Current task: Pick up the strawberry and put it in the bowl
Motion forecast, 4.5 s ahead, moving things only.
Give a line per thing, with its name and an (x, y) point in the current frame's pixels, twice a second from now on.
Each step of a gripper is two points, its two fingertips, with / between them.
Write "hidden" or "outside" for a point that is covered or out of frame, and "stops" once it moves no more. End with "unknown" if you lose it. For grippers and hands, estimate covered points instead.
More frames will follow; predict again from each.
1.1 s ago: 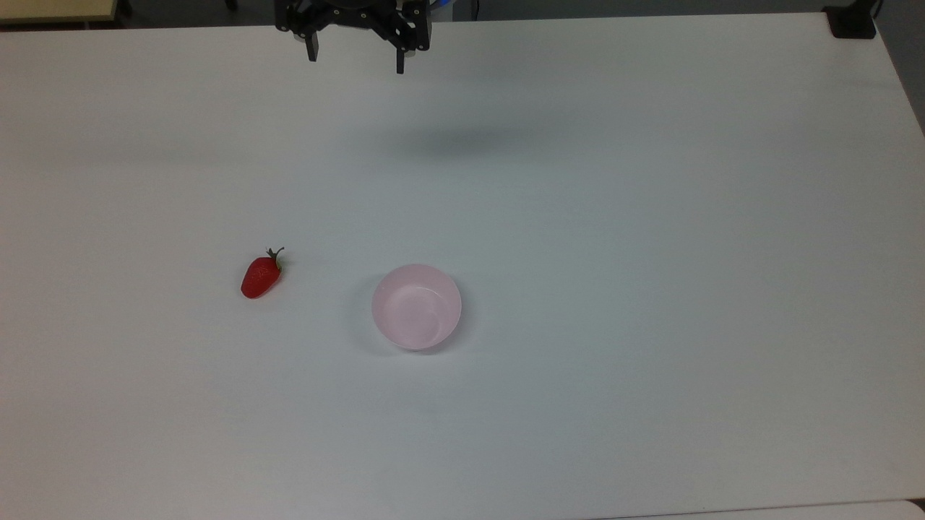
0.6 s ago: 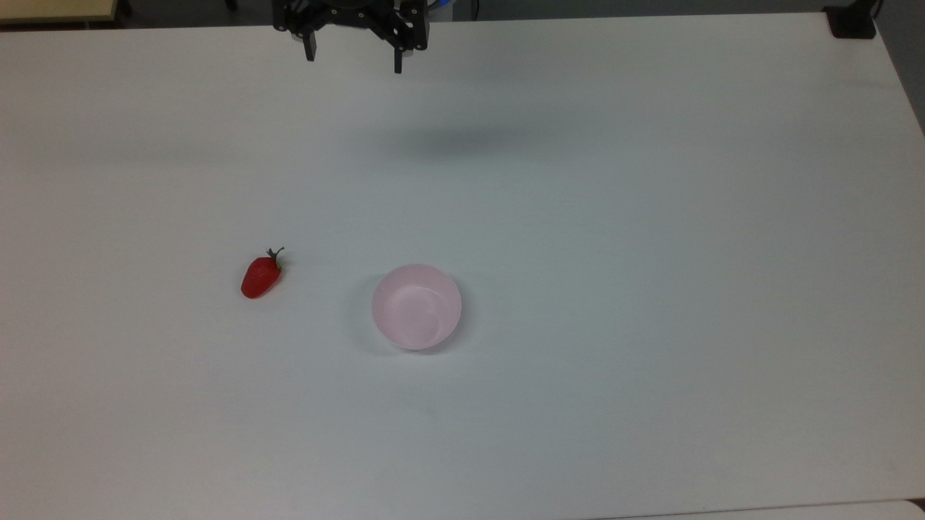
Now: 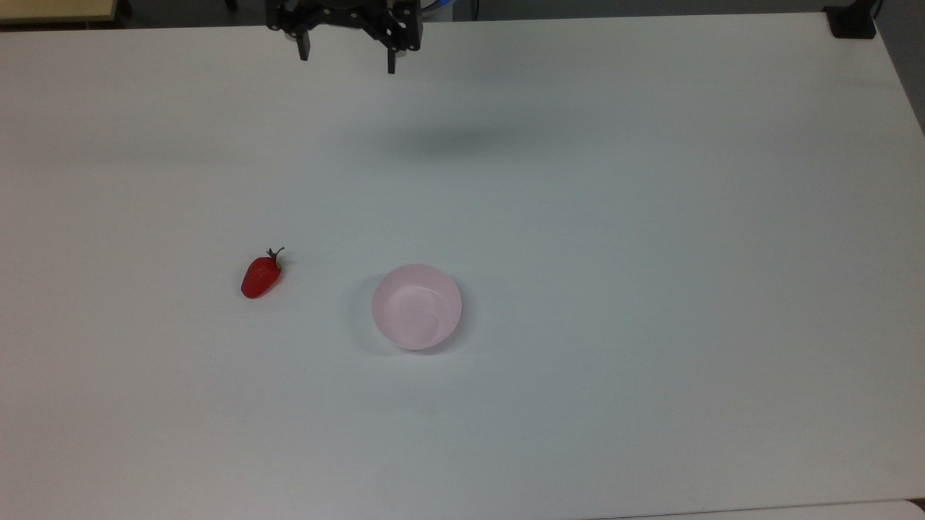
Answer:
red strawberry: (262, 276) (262, 276) (262, 276) (262, 276) (261, 276) (259, 277) (349, 281) (402, 289) (415, 295) (419, 296)
gripper: (309, 54)/(388, 65) (239, 73)/(313, 92) (221, 167)/(276, 200) (227, 231)/(270, 266) (240, 264)/(269, 291) (245, 275)/(267, 292) (326, 283)/(353, 297) (386, 283)/(422, 299) (367, 241)/(431, 265) (358, 109)/(433, 125)

